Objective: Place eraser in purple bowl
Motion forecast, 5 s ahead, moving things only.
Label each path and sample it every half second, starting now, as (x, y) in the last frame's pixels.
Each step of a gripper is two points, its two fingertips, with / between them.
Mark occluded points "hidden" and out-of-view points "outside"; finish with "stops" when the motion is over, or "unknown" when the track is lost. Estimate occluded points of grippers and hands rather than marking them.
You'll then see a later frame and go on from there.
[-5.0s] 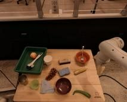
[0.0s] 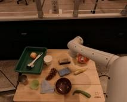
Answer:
whiteboard eraser: (64, 62) (65, 62) (65, 62) (65, 63) (66, 63) (66, 63) (66, 64) (66, 64) (67, 64) stops
robot's right gripper: (75, 65)/(69, 55) (74, 65)/(68, 55) (73, 65)/(66, 55) (71, 65)/(65, 56) (71, 65)/(64, 57) (71, 66)/(64, 57) (70, 66)/(65, 58) (69, 64)/(66, 61) (69, 62)/(68, 62) (70, 62)/(69, 61) (71, 62)/(70, 61)

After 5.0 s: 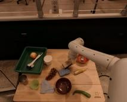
whiteboard eraser: (67, 65) (67, 67) (67, 69) (67, 71) (67, 73) (66, 75) (66, 77) (66, 79) (66, 81) (66, 83) (66, 85)
robot's right gripper: (71, 62)/(70, 61) (71, 64)/(70, 63) (71, 65)/(70, 65) (70, 68)/(69, 67) (69, 70)/(69, 70) (68, 73)/(68, 73) (68, 76)/(67, 76) (67, 78)/(66, 77) (68, 79)/(65, 78) (69, 80)/(64, 78) (69, 81)/(64, 79)

